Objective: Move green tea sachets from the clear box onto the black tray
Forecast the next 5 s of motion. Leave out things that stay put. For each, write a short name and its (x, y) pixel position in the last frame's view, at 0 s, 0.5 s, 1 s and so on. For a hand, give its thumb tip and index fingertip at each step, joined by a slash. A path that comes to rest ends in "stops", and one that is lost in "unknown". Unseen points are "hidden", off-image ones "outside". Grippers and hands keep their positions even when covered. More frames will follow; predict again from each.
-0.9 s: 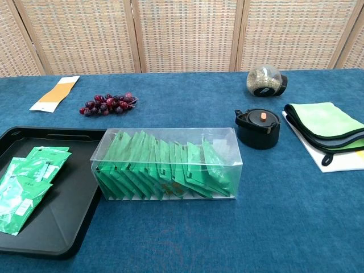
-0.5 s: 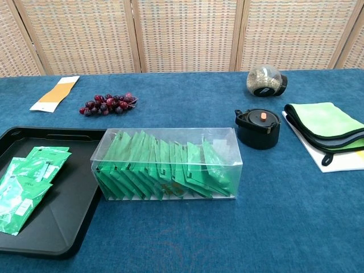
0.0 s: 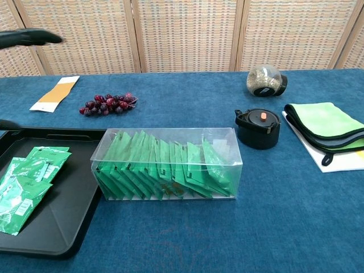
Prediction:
clear plastic box with hinged lid: (168, 164) (168, 164) (168, 164) (168, 162) (171, 156) (173, 143) (172, 146) stops
five-fingered robot hand: (20, 128)/(62, 40) (112, 155)/(165, 85) (127, 164)/(177, 98) (129, 163)/(177, 102) (139, 136)/(178, 95) (141, 95)/(170, 69) (123, 85)/(145, 66) (121, 101)/(147, 71) (119, 125)/(143, 106) (119, 135)/(140, 120) (128, 141)/(147, 127)

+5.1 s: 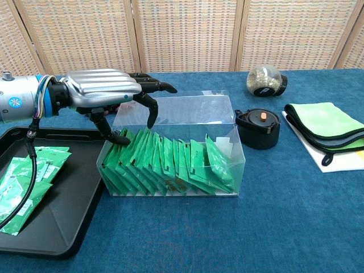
bunch of green tea sachets: (155, 162) (156, 162) (158, 162) (163, 163) (166, 163) (163, 158) (156, 136) (145, 94) (98, 83) (25, 121) (34, 162)
five-fingered robot hand: (130, 142)/(149, 128) (134, 146)/(155, 134) (137, 151)/(160, 140) (147, 150)/(159, 145) (155, 149)/(161, 147) (156, 143)/(159, 140) (147, 117)/(152, 113) (132, 75)/(136, 70) (80, 63)/(84, 58) (1, 99)/(5, 95) (4, 138)/(18, 124)

